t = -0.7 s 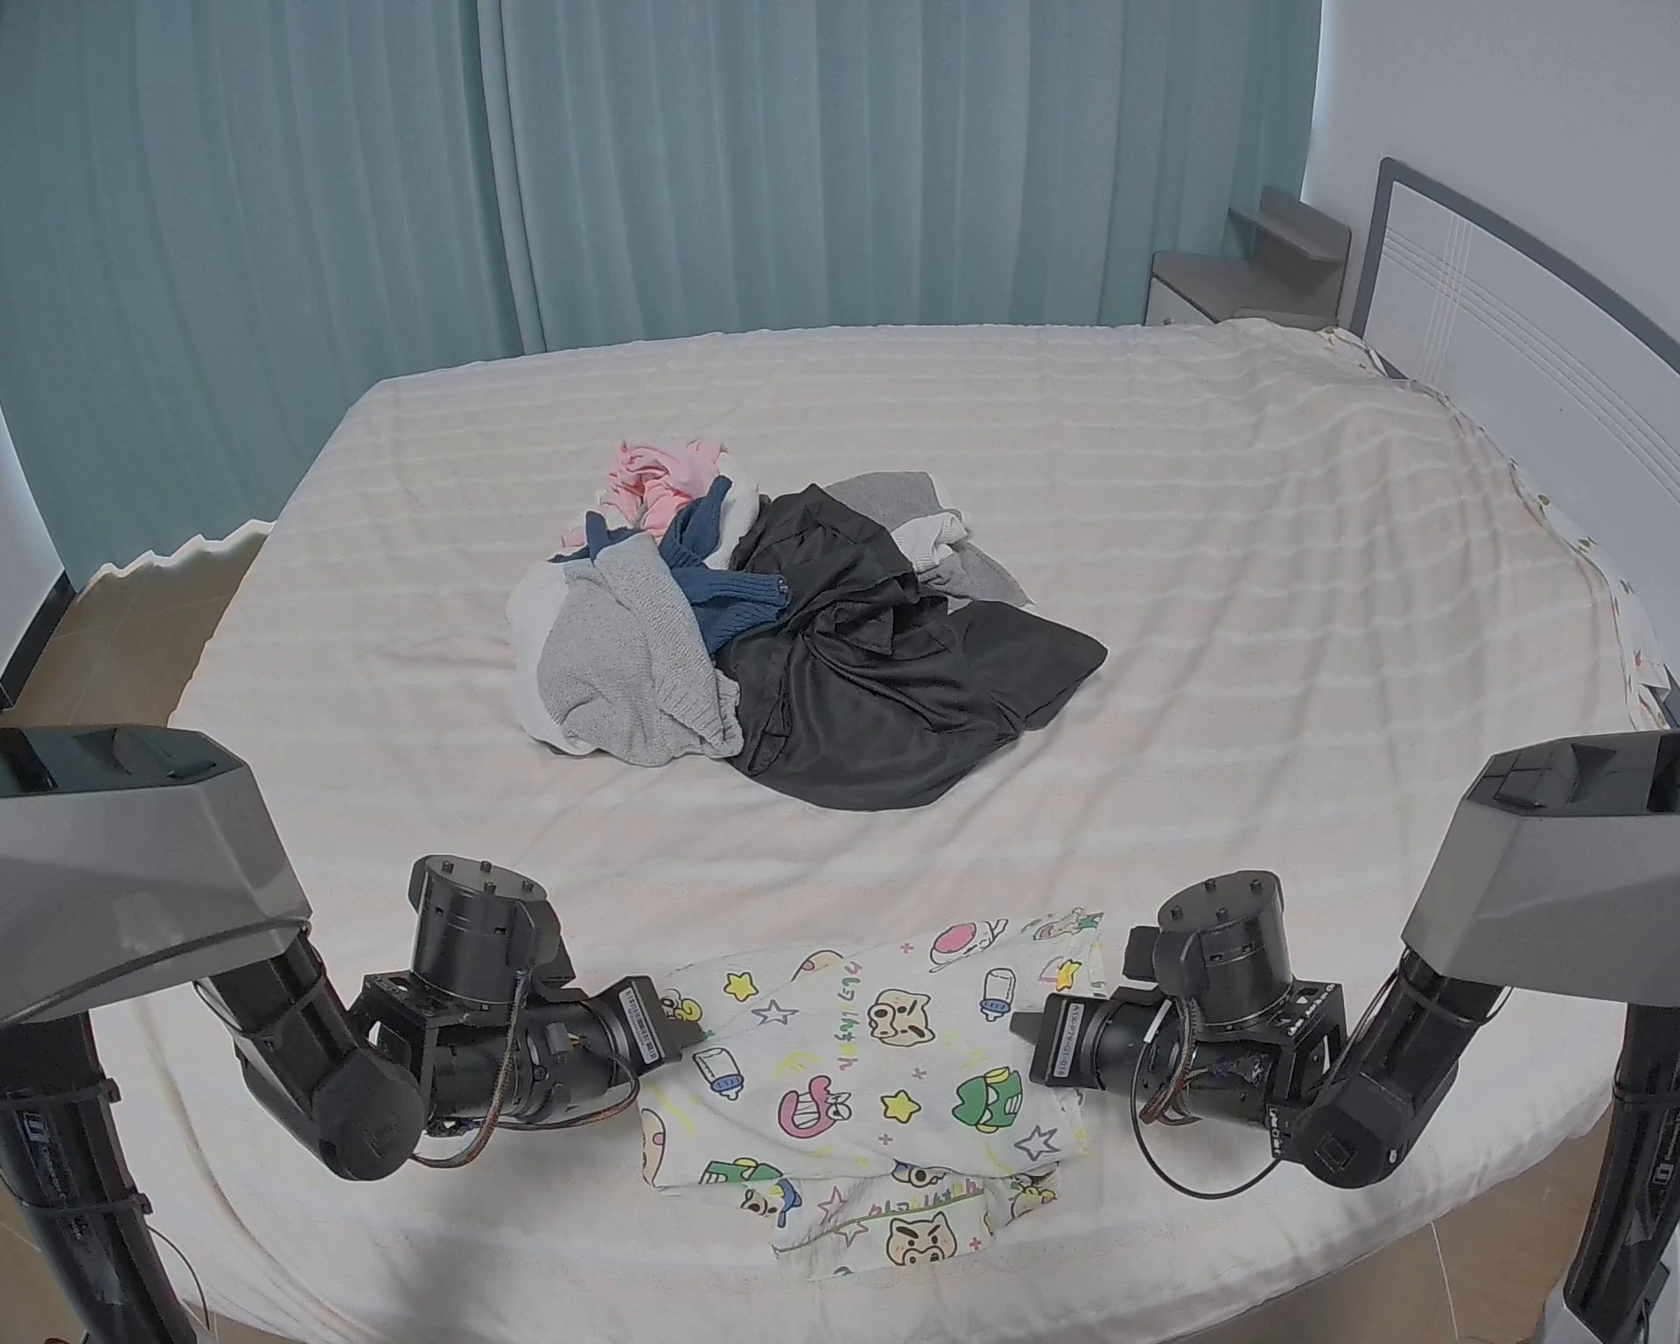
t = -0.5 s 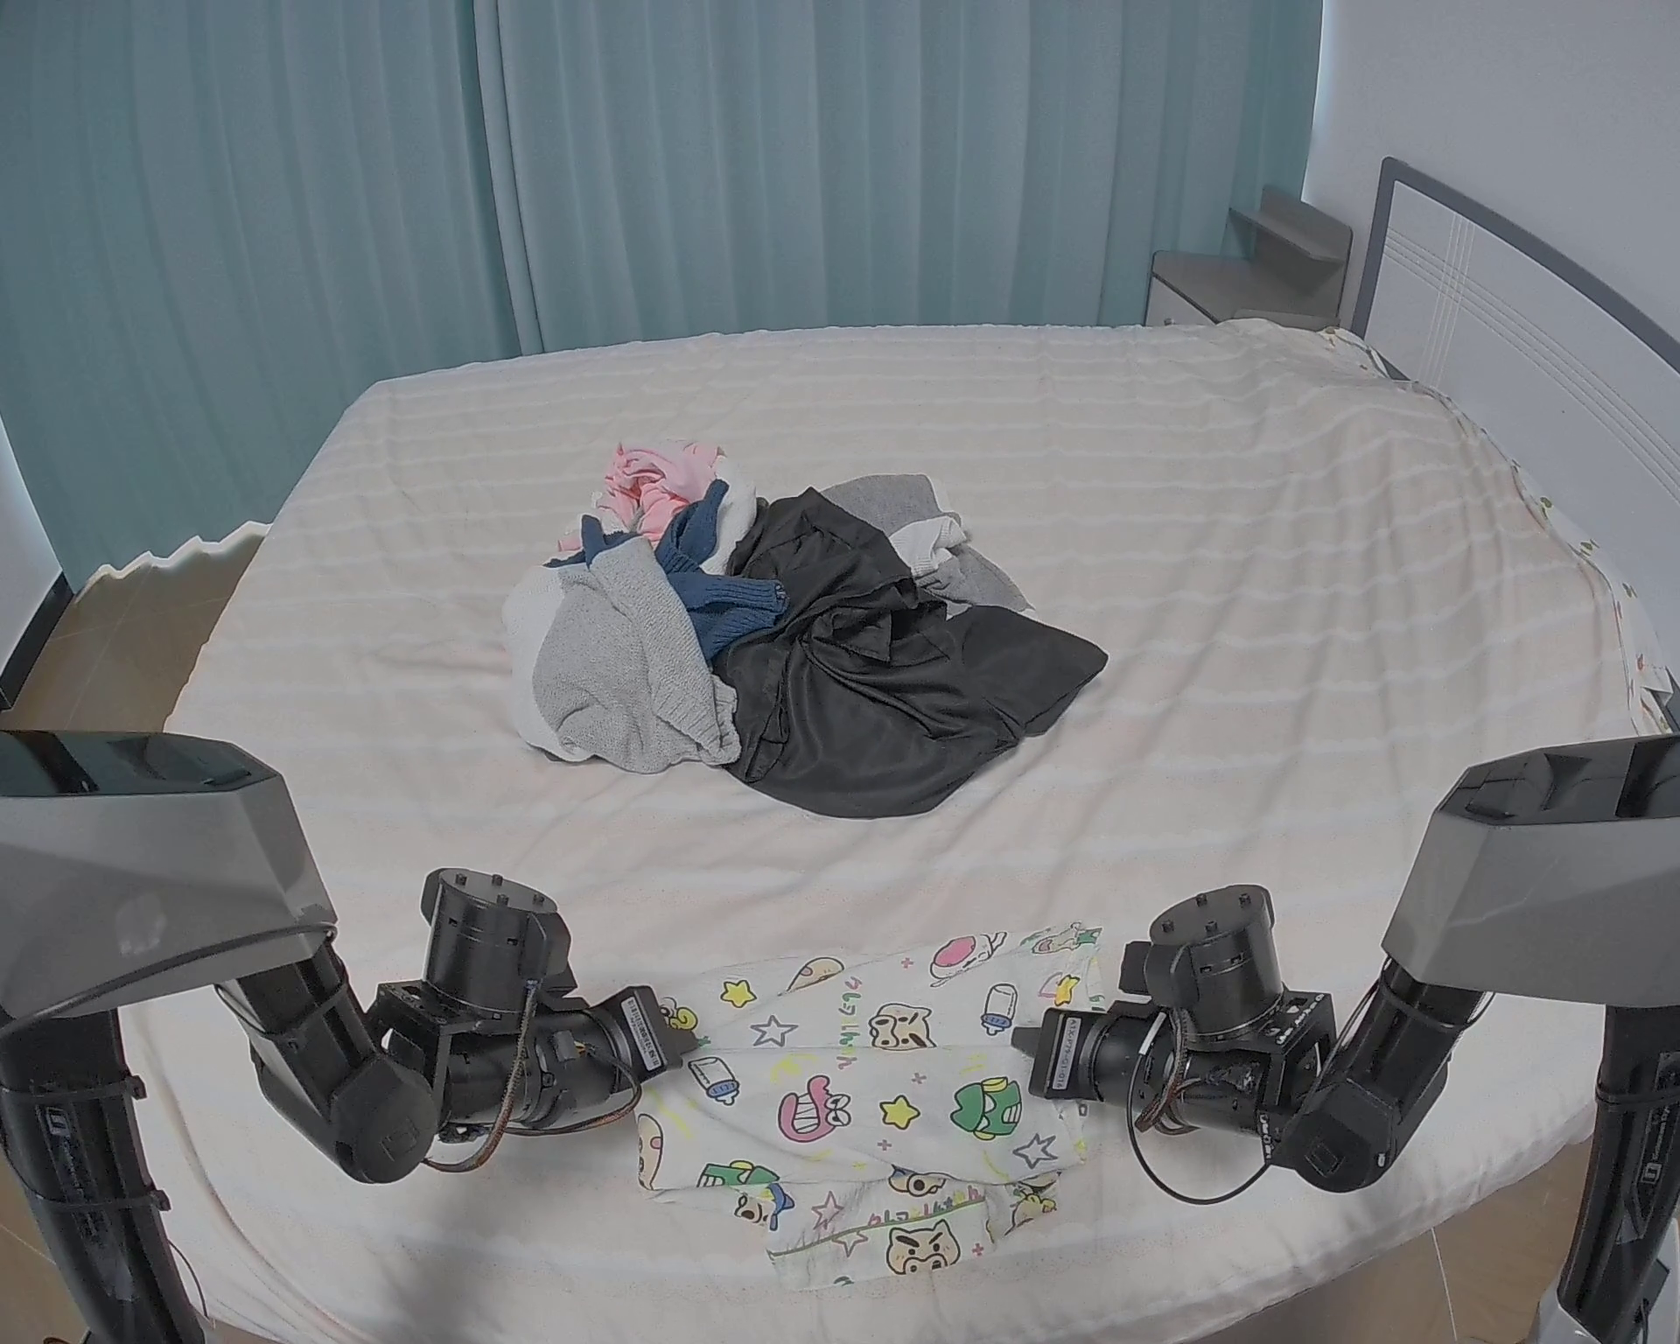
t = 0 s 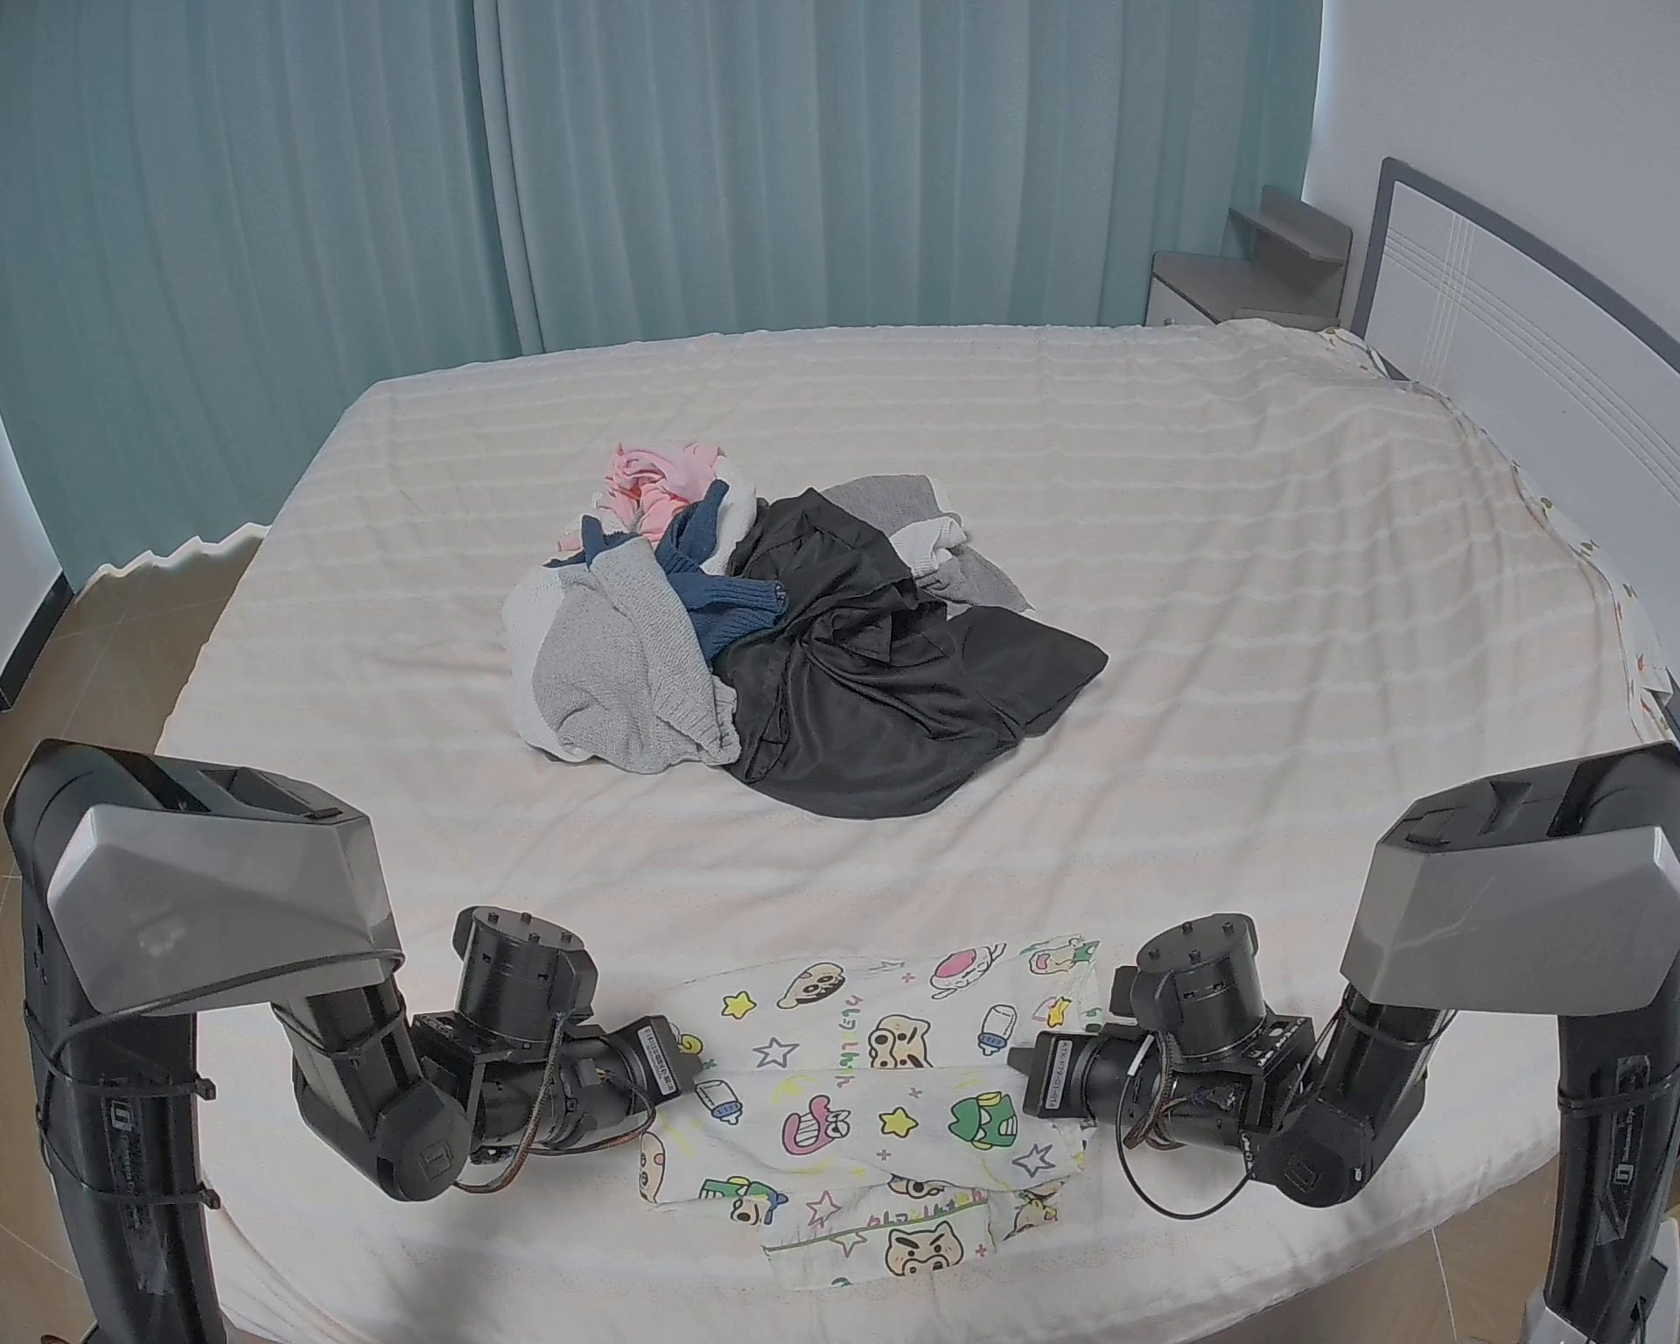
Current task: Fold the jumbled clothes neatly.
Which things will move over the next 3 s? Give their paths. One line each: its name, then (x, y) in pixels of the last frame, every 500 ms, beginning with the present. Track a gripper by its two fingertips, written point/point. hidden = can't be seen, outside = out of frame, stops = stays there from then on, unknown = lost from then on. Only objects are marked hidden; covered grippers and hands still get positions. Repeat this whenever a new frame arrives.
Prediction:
robot's left gripper: (675, 1060)/(685, 1056) (637, 1081)/(717, 1043) (576, 1025)/(672, 968) (436, 939)/(518, 879) (223, 1016)/(283, 1000) (4, 1087)/(56, 1062) (38, 1127)/(123, 1137)
robot's right gripper: (1020, 1037)/(1028, 1038) (981, 1049)/(1086, 1055) (1035, 1008)/(1143, 1017) (1256, 918)/(1354, 920) (1528, 939)/(1595, 929) (1602, 1072)/(1677, 1047) (1607, 1085)/outside

